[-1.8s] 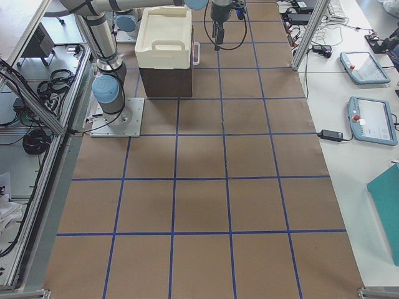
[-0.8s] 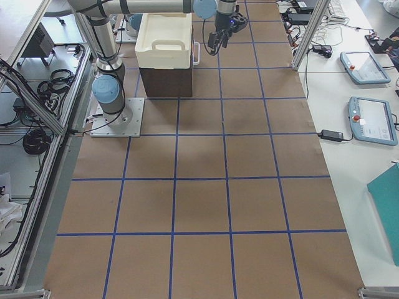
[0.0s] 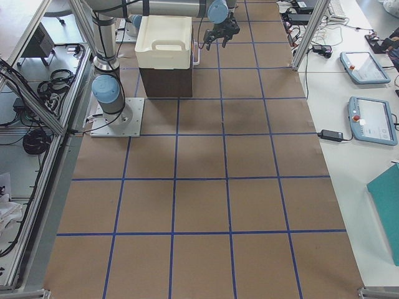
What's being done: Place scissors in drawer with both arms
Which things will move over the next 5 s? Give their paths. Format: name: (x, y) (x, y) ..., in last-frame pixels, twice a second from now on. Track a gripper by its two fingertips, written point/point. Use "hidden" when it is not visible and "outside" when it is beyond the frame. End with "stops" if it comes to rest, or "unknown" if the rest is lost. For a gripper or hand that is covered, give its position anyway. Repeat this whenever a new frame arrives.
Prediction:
robot's left gripper: outside outside outside (237, 3)/(227, 1) (235, 5)/(226, 4) (235, 8)/(227, 7) (234, 8)/(227, 8) (234, 9)/(227, 8) (233, 9)/(229, 9) (233, 8)/(229, 8) (232, 3)/(228, 3)
robot's right gripper: (222, 48)/(208, 50) (223, 50)/(208, 50) (221, 54)/(206, 52) (217, 56)/(203, 52) (215, 56)/(201, 52) (214, 56)/(200, 52) (212, 58)/(198, 53) (211, 59)/(197, 54) stops

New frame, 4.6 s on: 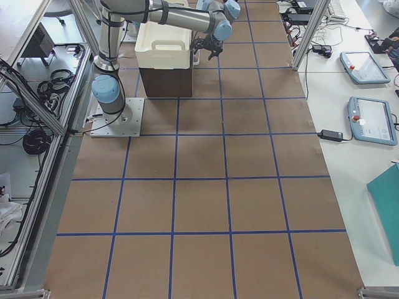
wooden drawer with white handle: (177, 55) (177, 55) (180, 56) (184, 56) (189, 56) (193, 56) (197, 57) (200, 57) (202, 57) stops
robot's left gripper: (232, 8)/(229, 8) (232, 2)/(228, 2) outside outside outside outside outside outside stops
robot's right gripper: (208, 60)/(194, 54) (208, 60)/(195, 55) (212, 58)/(199, 56) (219, 56)/(205, 55) (223, 56)/(209, 56) (227, 56)/(214, 56) (231, 56)/(217, 57) (235, 57)/(221, 58) (236, 58)/(222, 59) (239, 58)/(225, 59) (240, 59)/(226, 60)

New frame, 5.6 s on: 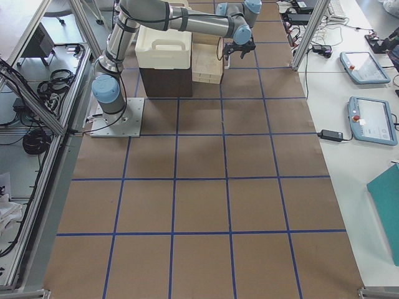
orange-handled scissors: hidden hidden hidden hidden hidden hidden (213, 30) (211, 37) (210, 43) (209, 46) (208, 49)
robot's left gripper: outside outside outside outside (214, 2)/(208, 2) (216, 17)/(211, 16) (216, 30)/(211, 30) (214, 39)/(208, 38) (212, 43)/(206, 43) (211, 47)/(206, 46) (212, 50)/(207, 50)
robot's right gripper: (241, 59)/(227, 60) (241, 58)/(228, 59) (242, 51)/(227, 53) (241, 43)/(228, 49) (239, 38)/(232, 47) (233, 38)/(232, 50) (225, 41)/(227, 52) stops

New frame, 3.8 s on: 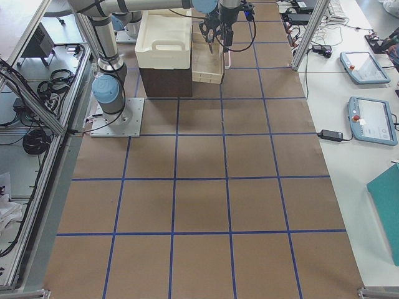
orange-handled scissors: (210, 41) (209, 44) (208, 47) (208, 50) (207, 53) stops
robot's left gripper: (213, 42)/(207, 41) (210, 45)/(205, 45) (212, 49)/(207, 48) (211, 51)/(206, 51) (210, 52)/(205, 52) (214, 51)/(201, 50) (215, 37)/(199, 37) (219, 4)/(204, 8) outside outside outside

